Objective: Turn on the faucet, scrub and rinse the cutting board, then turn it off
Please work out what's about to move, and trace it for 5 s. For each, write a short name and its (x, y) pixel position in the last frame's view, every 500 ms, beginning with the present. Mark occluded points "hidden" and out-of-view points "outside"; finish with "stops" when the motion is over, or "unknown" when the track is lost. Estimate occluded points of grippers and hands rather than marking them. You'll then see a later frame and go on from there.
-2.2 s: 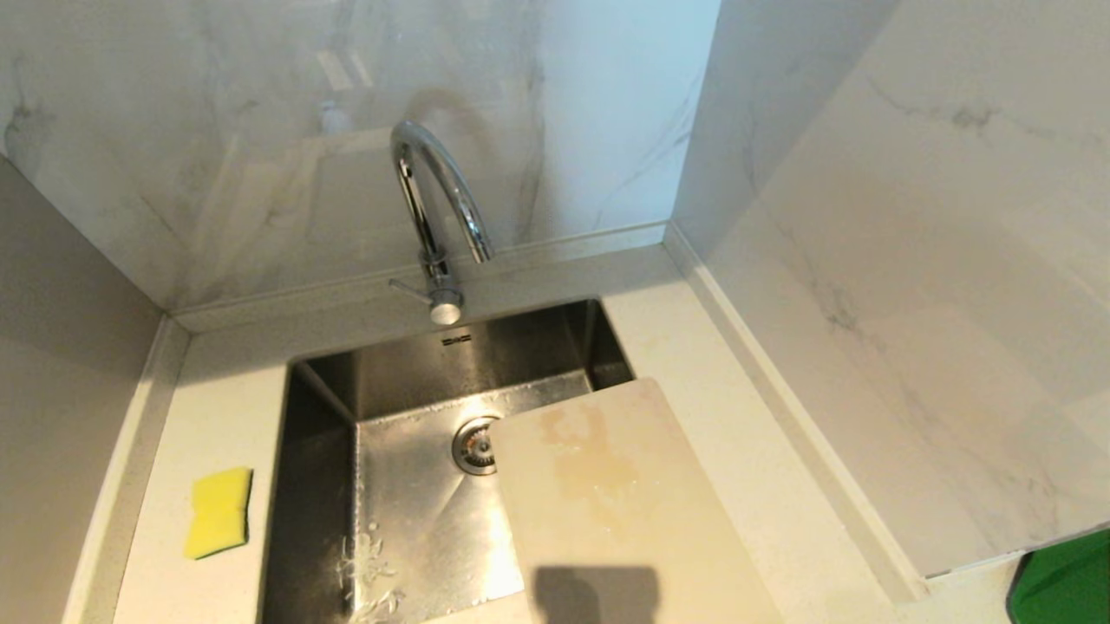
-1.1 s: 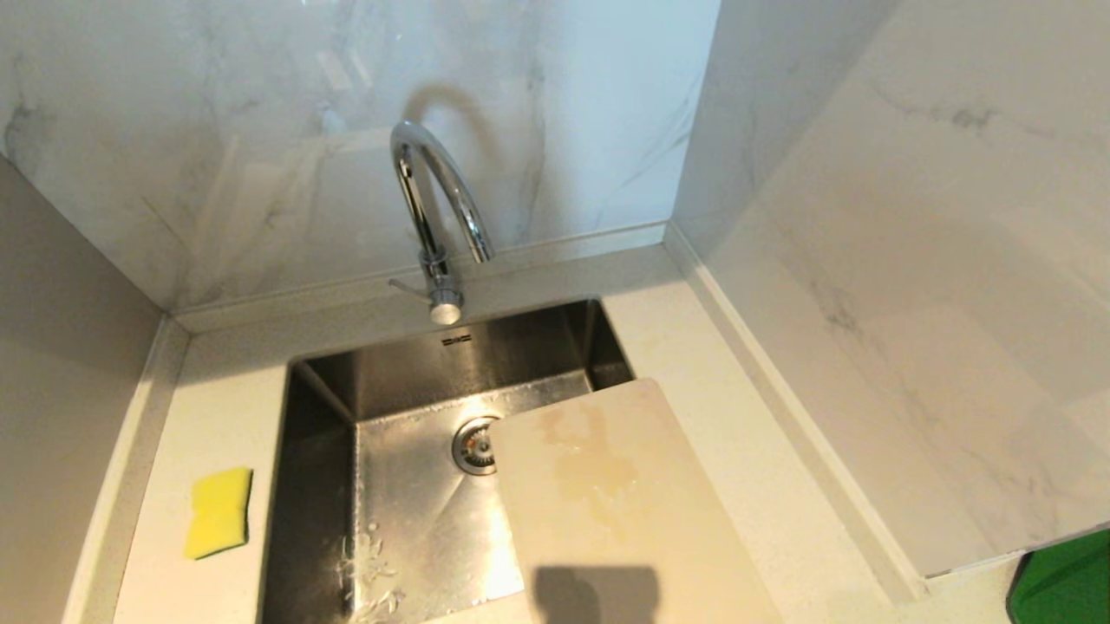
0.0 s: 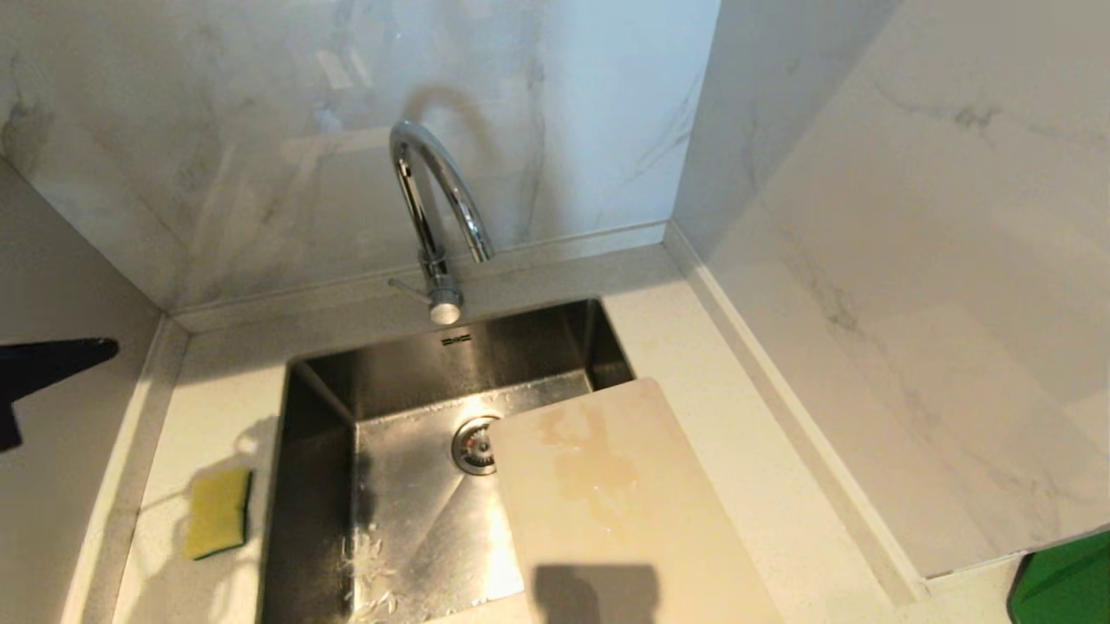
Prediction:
robot's left gripper: (56, 355) (248, 263) (323, 270) (343, 263) (358, 261) (367, 263) (385, 264) (387, 266) (382, 274) (379, 273) (385, 285)

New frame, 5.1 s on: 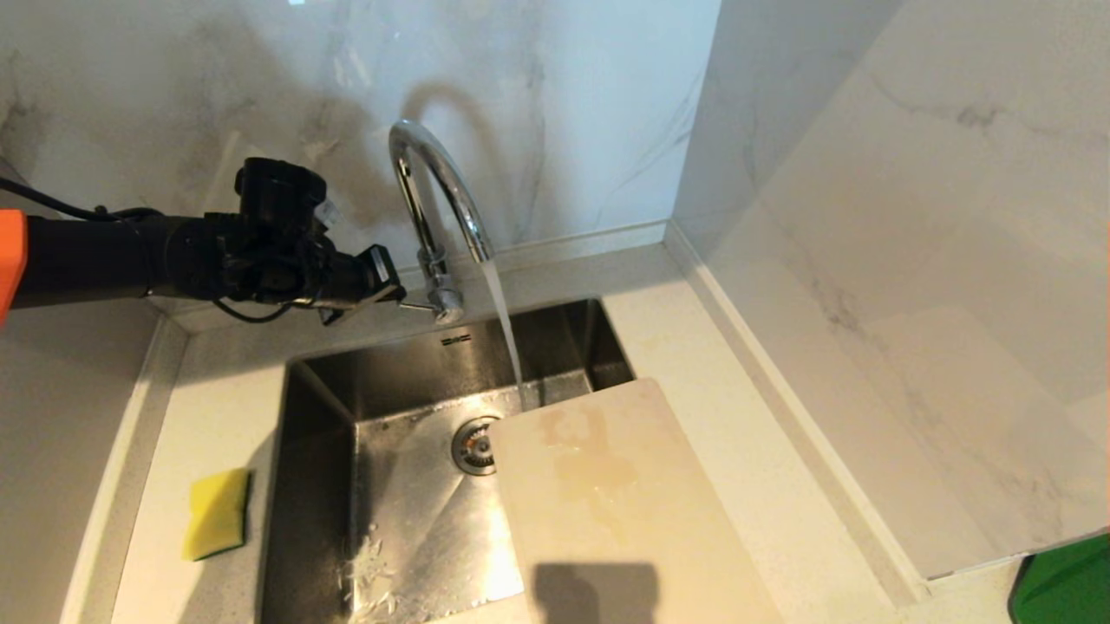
robot's left gripper: (386, 290) (380, 294) (365, 272) (312, 284) (254, 323) (182, 410) (119, 492) (136, 512) (152, 526) (171, 532) (184, 528)

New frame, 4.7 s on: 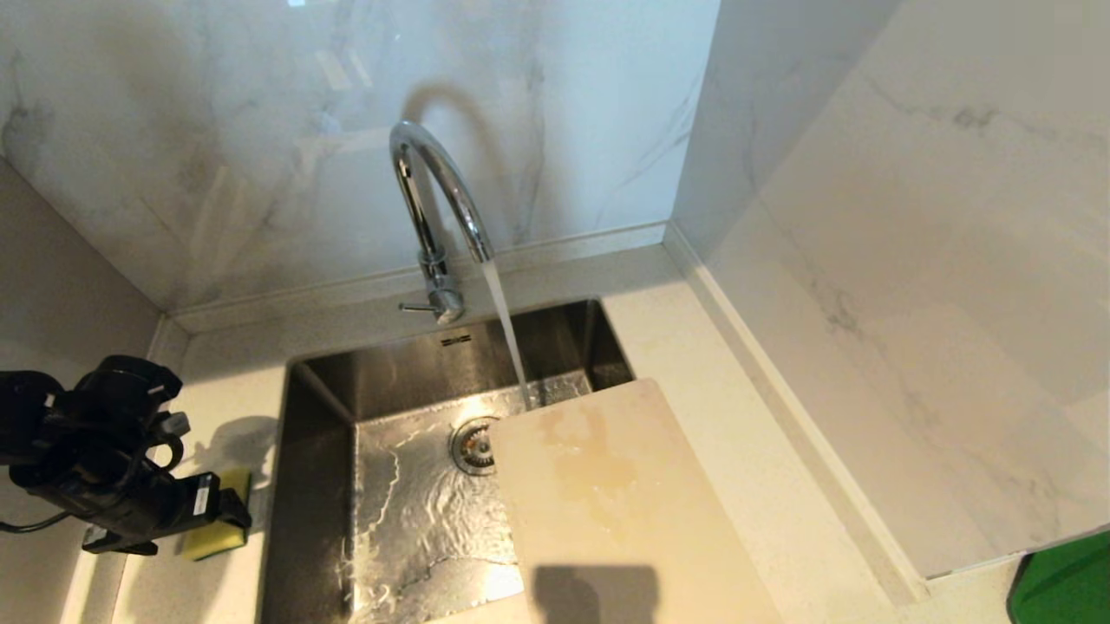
yellow and green sponge: (219, 513) (219, 513) (219, 513) (224, 511) (230, 503) (223, 480) (211, 412) (167, 377) (111, 406) (55, 435) (11, 482)
robot's left gripper: (175, 534) (190, 528) (197, 527) (205, 523) (204, 517) (210, 494) (201, 415) (144, 388) (22, 415) outside outside

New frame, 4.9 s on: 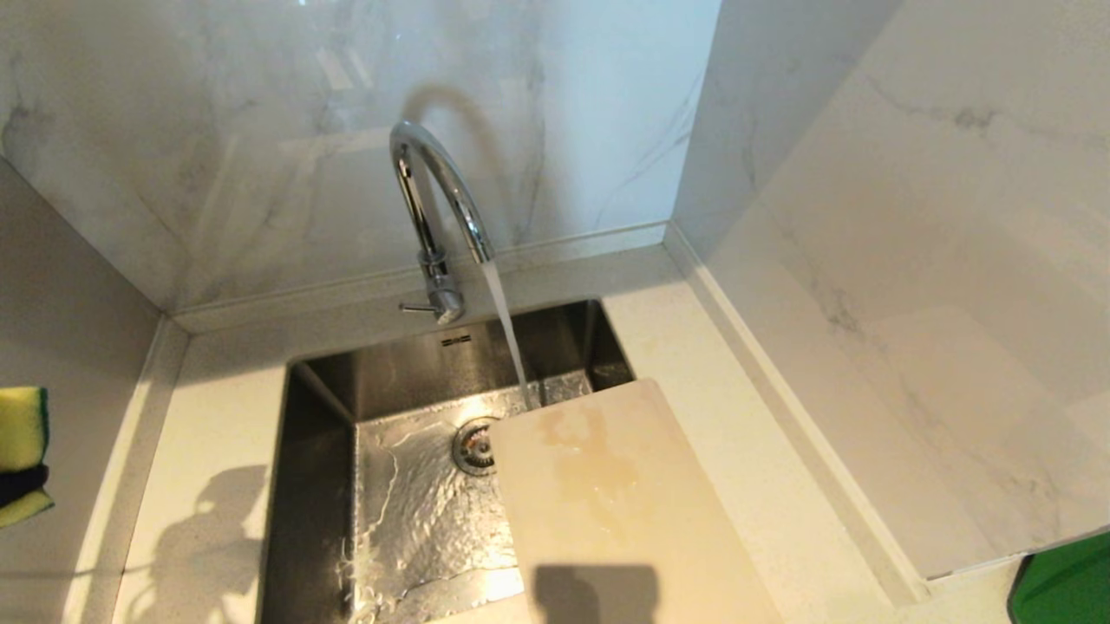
chrome faucet handle: (435, 309) (435, 309) (435, 309) (435, 309) (435, 309) (435, 309) (435, 309) (435, 309) (440, 295) (453, 254) (463, 220)
yellow and green sponge: (14, 456) (4, 552) hidden hidden hidden hidden hidden hidden hidden hidden hidden
beige cutting board: (626, 537) (626, 537) (626, 537) (626, 537) (626, 537) (626, 537) (626, 537) (626, 537) (628, 522) (629, 465) (628, 400)

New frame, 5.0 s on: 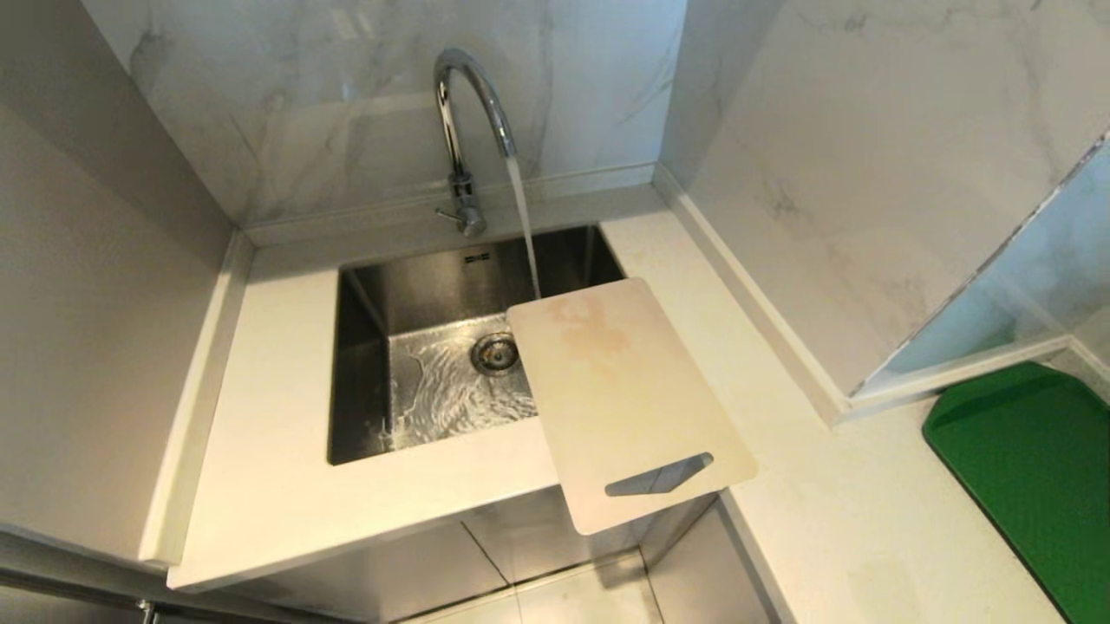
robot's right gripper: outside outside outside outside (899, 517) (804, 507) (783, 506) (746, 506) (721, 520) (703, 516) (697, 512)

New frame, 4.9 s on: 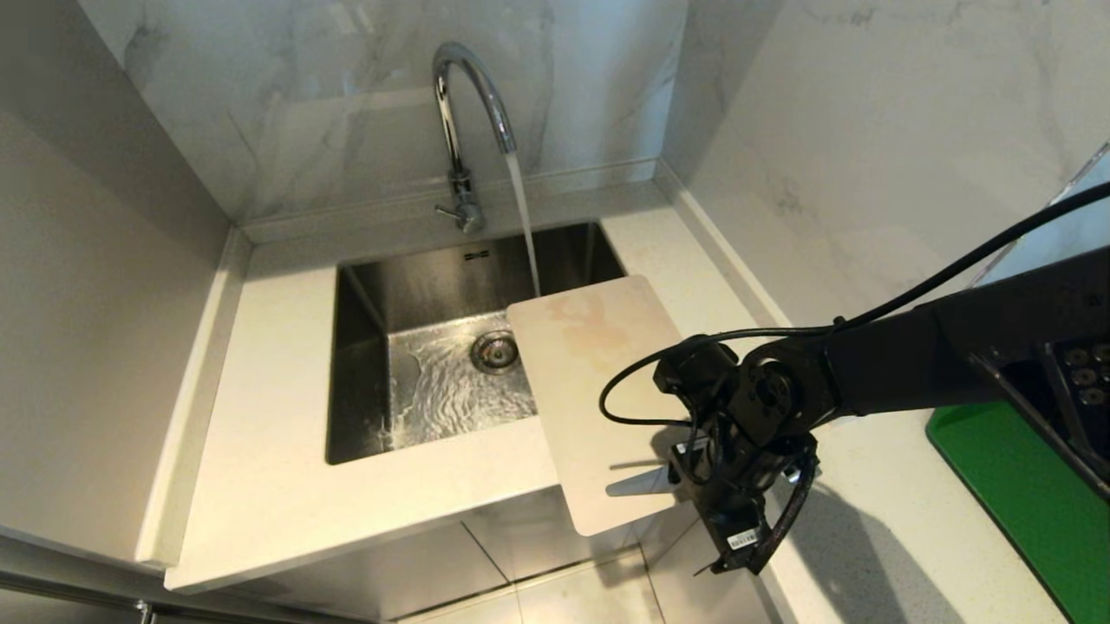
beige cutting board: (628, 400) (628, 400) (628, 400) (628, 400) (628, 400) (628, 400) (628, 400) (628, 404) (631, 404) (638, 402) (660, 391)
robot's right gripper: (697, 511) (695, 516) (691, 517) (688, 520) (683, 526) (677, 525) (674, 523) (672, 521) (673, 519) (690, 489) (716, 457)

